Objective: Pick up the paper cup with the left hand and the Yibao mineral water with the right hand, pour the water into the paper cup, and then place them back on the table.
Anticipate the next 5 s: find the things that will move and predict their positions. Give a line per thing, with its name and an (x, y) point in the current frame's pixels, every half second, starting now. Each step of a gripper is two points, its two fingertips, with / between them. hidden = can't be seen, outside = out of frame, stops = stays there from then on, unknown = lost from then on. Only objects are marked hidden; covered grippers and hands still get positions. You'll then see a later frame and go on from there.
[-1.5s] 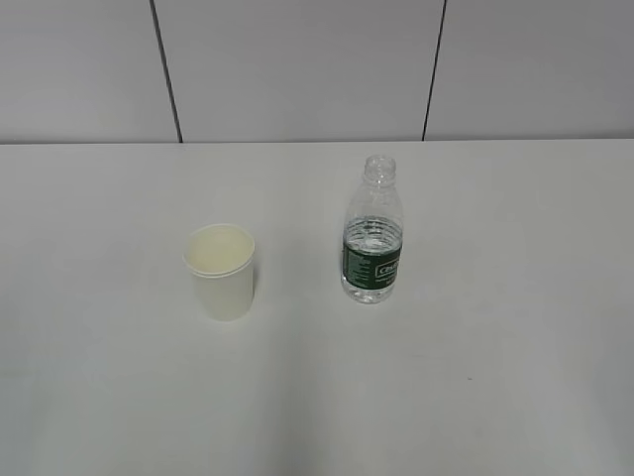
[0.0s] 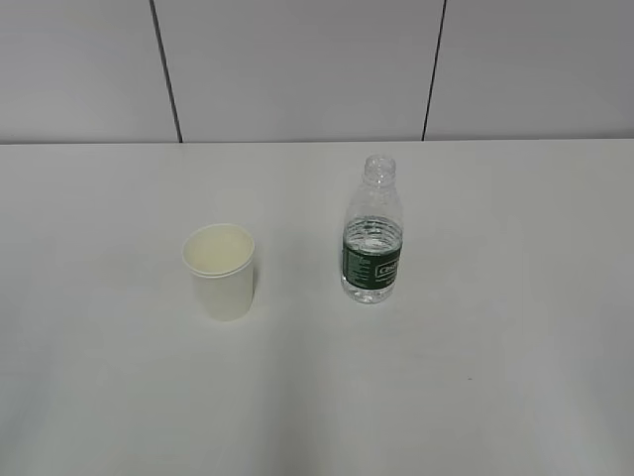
robot's left gripper: outside outside outside outside outside outside/(18, 205) (43, 241)/(86, 255) (77, 266)/(113, 277) (113, 291)/(142, 315) (150, 278)/(181, 312) (189, 269)/(221, 296)

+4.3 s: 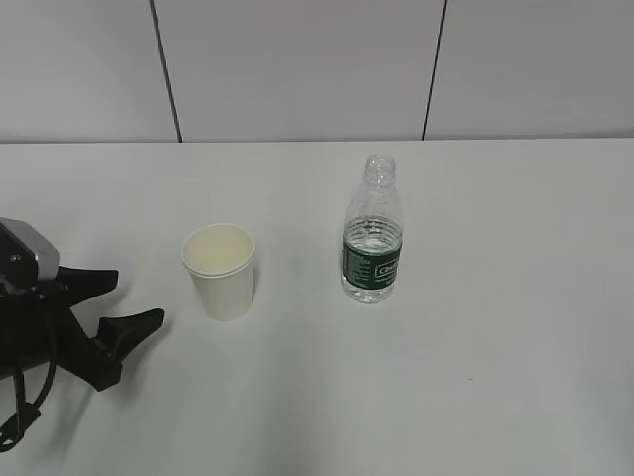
white paper cup: (221, 271) (221, 271) (221, 271) (221, 271) (220, 269) (230, 274) (236, 287) (216, 278) (200, 265) stops
robot's left gripper: (121, 285)/(153, 314) (175, 261)/(207, 292) (207, 257)/(238, 285) (214, 274)/(245, 302) (215, 276)/(241, 299) (220, 280)/(244, 304) (234, 280)/(254, 307) (200, 278)/(222, 304) (197, 270)/(218, 298) stops
robot's right gripper: outside outside outside outside outside outside outside outside outside (574, 153)/outside (484, 174)/(538, 149)

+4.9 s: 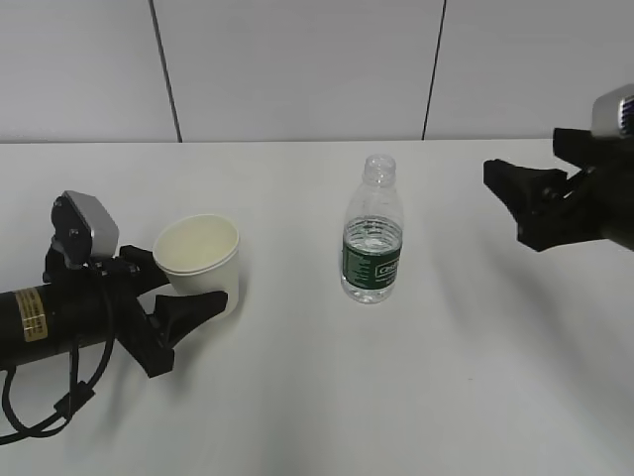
white paper cup: (199, 266) (201, 267) (202, 269) (231, 260) (243, 279) (261, 290) (280, 294) (288, 298) (292, 302) (292, 305) (295, 312)
clear water bottle with green label: (372, 236) (372, 236) (372, 236) (372, 236) (372, 234) (372, 233) (372, 233) (371, 232) (367, 226) (355, 213) (345, 196)
robot's left gripper: (197, 270)/(218, 298) (196, 269)/(217, 296) (200, 273)/(220, 301) (228, 263)/(247, 294) (238, 288)/(256, 318) (265, 294)/(282, 327) (271, 293)/(288, 327) (283, 298)/(301, 333) (286, 304)/(303, 340) (287, 306)/(303, 342) (290, 312)/(305, 350)
robot's right gripper: (494, 170)/(550, 143) (444, 209)/(491, 187) (402, 284)/(439, 255) (384, 281)/(418, 252) (365, 270)/(395, 240) (349, 255)/(378, 222) (351, 263)/(377, 231) (354, 258)/(373, 235) (353, 256)/(369, 227) (344, 231)/(356, 196) (337, 209)/(345, 173)

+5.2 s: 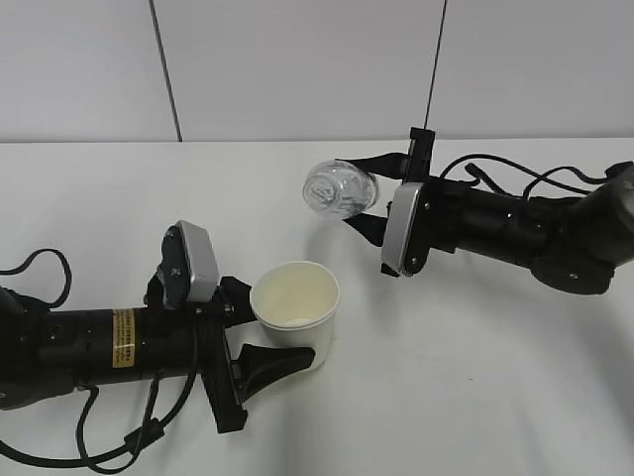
clear water bottle with green label: (342, 189) (334, 200) (332, 204) (332, 206) (330, 205) (328, 200) (328, 199) stops
robot's right gripper: (336, 201)/(343, 165) (331, 205)/(334, 169) (332, 204)/(332, 170) (332, 202)/(330, 172) (332, 196)/(329, 167) (331, 188)/(327, 159) stops

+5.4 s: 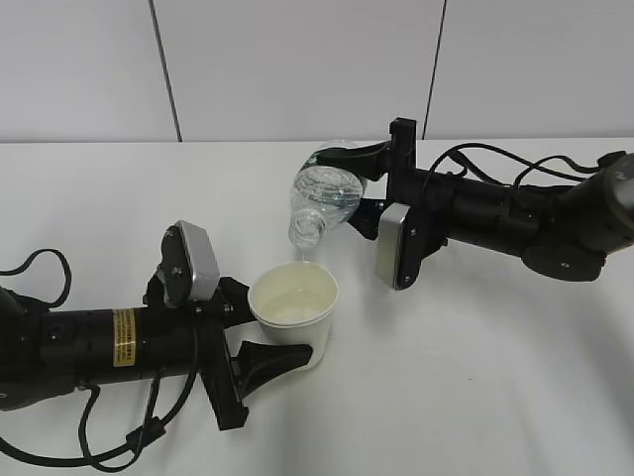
white paper cup: (294, 314) (287, 294) (254, 267) (240, 256) (236, 251) (233, 254) (232, 260) stops
clear water bottle with green label: (327, 193) (343, 163) (377, 178) (387, 199) (386, 217) (386, 235) (388, 239) stops
robot's left gripper: (289, 314)/(303, 351) (283, 300)/(300, 333) (249, 269)/(269, 296) (228, 257)/(249, 281) (228, 243)/(250, 265) (224, 250)/(250, 276) (216, 264)/(242, 291) (184, 260)/(212, 287) (154, 260)/(188, 279) (145, 265)/(179, 285) (145, 232)/(179, 252)
robot's right gripper: (327, 191)/(328, 158) (327, 186)/(341, 154) (366, 206)/(382, 186) (363, 256)/(374, 231) (369, 263)/(381, 238) (366, 268)/(385, 231) (370, 280)/(390, 240) (420, 274)/(436, 233) (444, 267)/(465, 237) (447, 254)/(473, 231) (460, 212)/(489, 189)

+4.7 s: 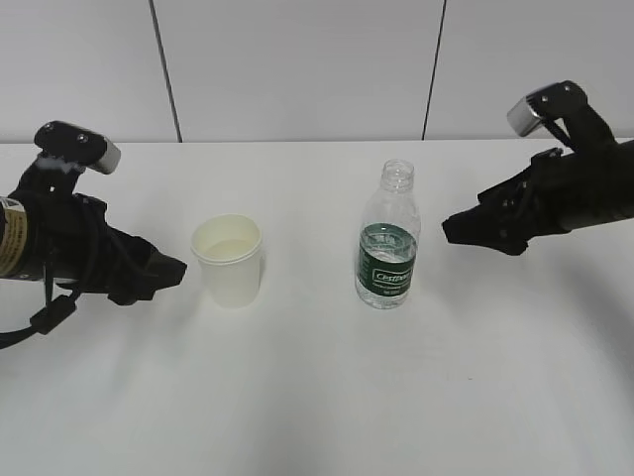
robot's left gripper: (141, 248)/(175, 267) (144, 222)/(178, 242) (140, 199)/(174, 221) (141, 186)/(174, 211) (129, 156)/(162, 184) (134, 159)/(165, 187) (134, 159)/(165, 187) (124, 152)/(158, 179) (124, 145)/(159, 168) (93, 43)/(137, 54) outside/(17, 112)
robot's right gripper: (453, 232)/(480, 209) (482, 220)/(514, 198) (524, 237)/(561, 207) (576, 218)/(625, 178) (623, 254)/outside outside outside stops

